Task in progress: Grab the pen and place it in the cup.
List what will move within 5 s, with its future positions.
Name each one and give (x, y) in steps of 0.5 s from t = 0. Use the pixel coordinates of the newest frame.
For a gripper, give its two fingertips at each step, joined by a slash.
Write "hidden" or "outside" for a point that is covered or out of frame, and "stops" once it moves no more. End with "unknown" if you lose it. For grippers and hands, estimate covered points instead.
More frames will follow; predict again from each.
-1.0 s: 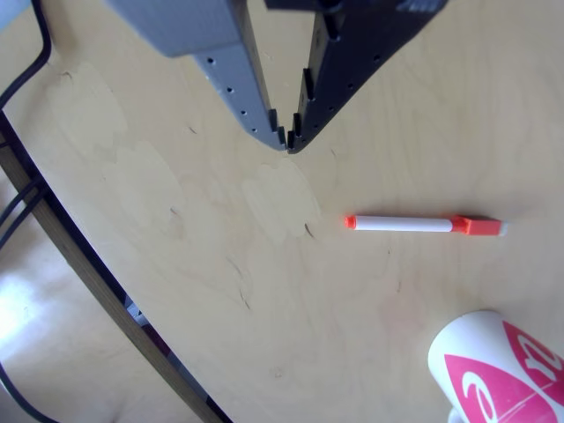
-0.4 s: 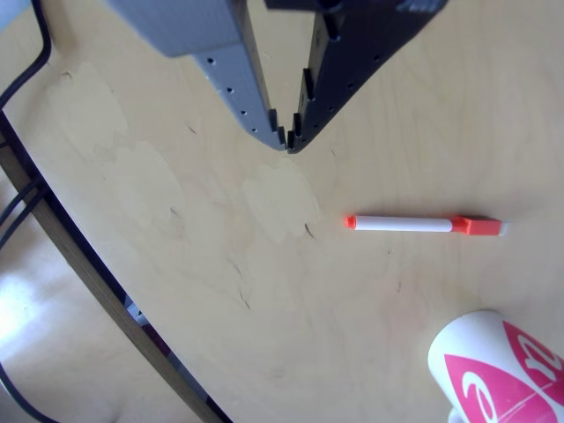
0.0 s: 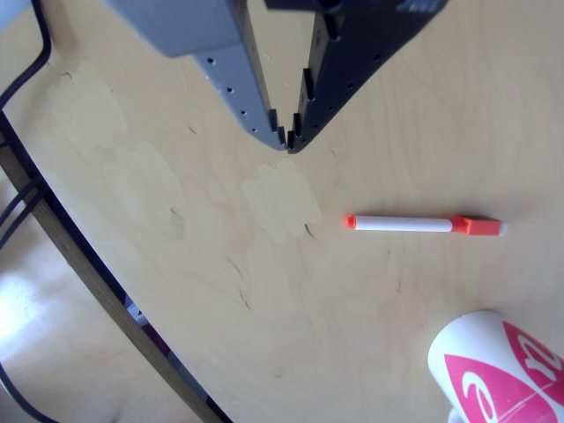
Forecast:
white marker pen with red cap: (426, 225) (426, 225) (426, 225) (422, 227) (417, 229) (397, 231) (318, 229) (255, 222) (258, 196) (262, 183) (258, 185)
grey and black gripper: (285, 150)/(291, 152) (285, 150)/(291, 152) (285, 150)/(291, 152) (285, 150)/(291, 152) (285, 150)/(291, 152) (280, 150)/(291, 152) (258, 154)/(291, 152) (240, 156)/(291, 152) stops

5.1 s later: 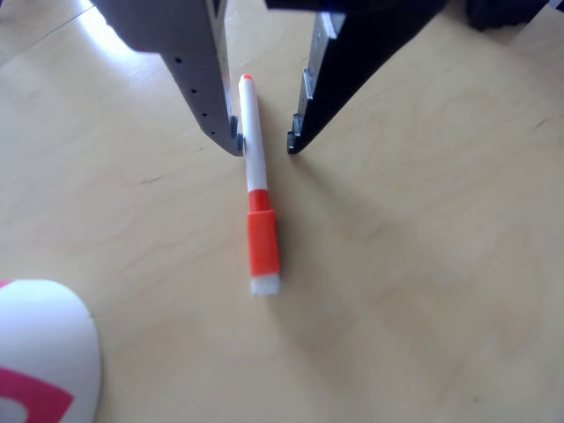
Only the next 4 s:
white marker pen with red cap: (257, 186) (282, 185) (282, 185) (282, 185) (282, 185) (282, 185) (282, 185) (278, 168) (262, 100)
grey and black gripper: (241, 156)/(291, 152) (268, 152)/(292, 152) (268, 152)/(292, 152) (268, 152)/(292, 152) (268, 152)/(292, 152) (268, 152)/(292, 152) (268, 152)/(292, 152) (262, 153)/(292, 152) (237, 156)/(291, 152)

